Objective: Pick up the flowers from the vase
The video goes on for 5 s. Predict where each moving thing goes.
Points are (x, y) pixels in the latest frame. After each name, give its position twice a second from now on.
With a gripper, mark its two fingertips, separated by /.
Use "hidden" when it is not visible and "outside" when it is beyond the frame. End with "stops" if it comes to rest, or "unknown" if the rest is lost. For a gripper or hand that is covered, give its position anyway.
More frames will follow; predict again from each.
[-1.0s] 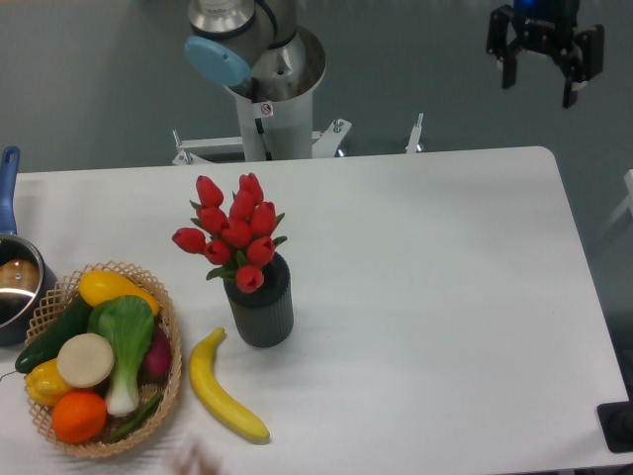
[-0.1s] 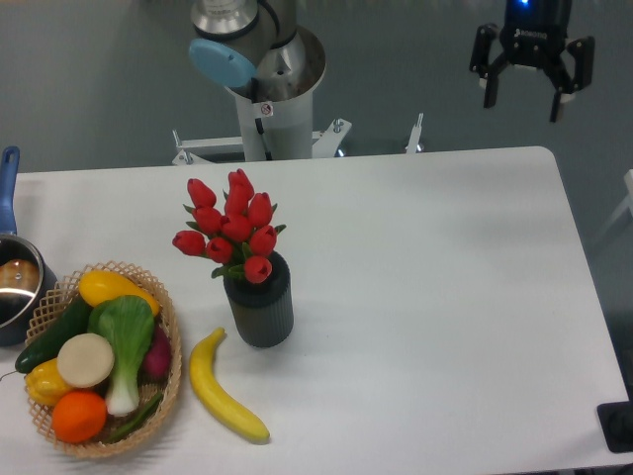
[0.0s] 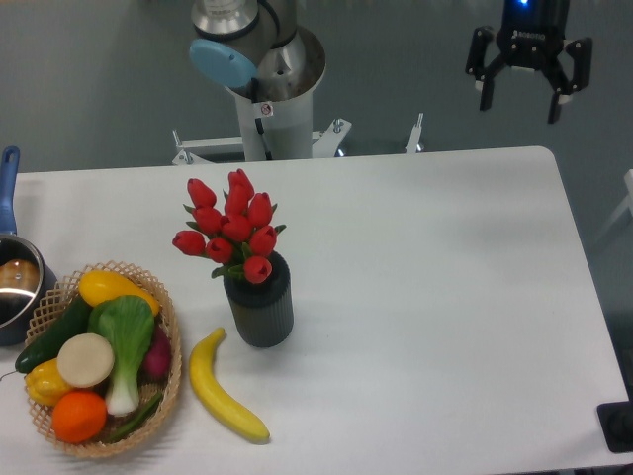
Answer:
gripper: (546, 119)/(484, 108) (533, 133)/(466, 123) (508, 154)/(439, 139) (450, 188)/(389, 167) (383, 213)/(334, 185) (329, 235)/(288, 200) (304, 246)/(267, 208) (288, 265)/(254, 225) (279, 272)/(245, 230) (263, 278)/(231, 234) (259, 285)/(227, 240)

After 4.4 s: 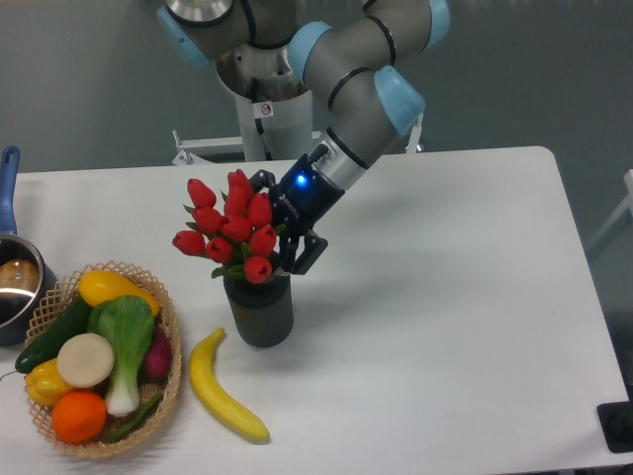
red tulip bouquet: (233, 234) (229, 237) (225, 241) (224, 239) (227, 231) (229, 223) (227, 197) (221, 160) (236, 106) (378, 95) (481, 140)
gripper: (265, 277)/(233, 233) (259, 285)/(227, 240) (249, 282)/(227, 252) (245, 278)/(230, 258) (246, 274)/(230, 253) (251, 266)/(232, 245) (251, 245)/(230, 224) (246, 211)/(221, 189) (221, 159)/(193, 135) (411, 137)/(373, 123) (530, 185)/(495, 178)

